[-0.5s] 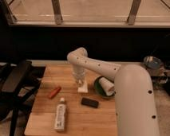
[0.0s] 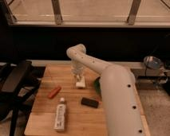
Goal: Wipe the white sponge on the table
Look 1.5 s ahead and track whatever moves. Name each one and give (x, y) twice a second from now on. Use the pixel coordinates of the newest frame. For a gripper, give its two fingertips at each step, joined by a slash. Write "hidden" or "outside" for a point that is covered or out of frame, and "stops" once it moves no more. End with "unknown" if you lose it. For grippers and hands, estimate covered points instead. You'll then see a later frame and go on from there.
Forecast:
white sponge: (81, 82) (75, 83) (75, 87) (73, 88)
robot's right gripper: (79, 83)/(78, 83) (73, 83)/(72, 83) (73, 88)/(72, 88) (72, 89)/(70, 89)

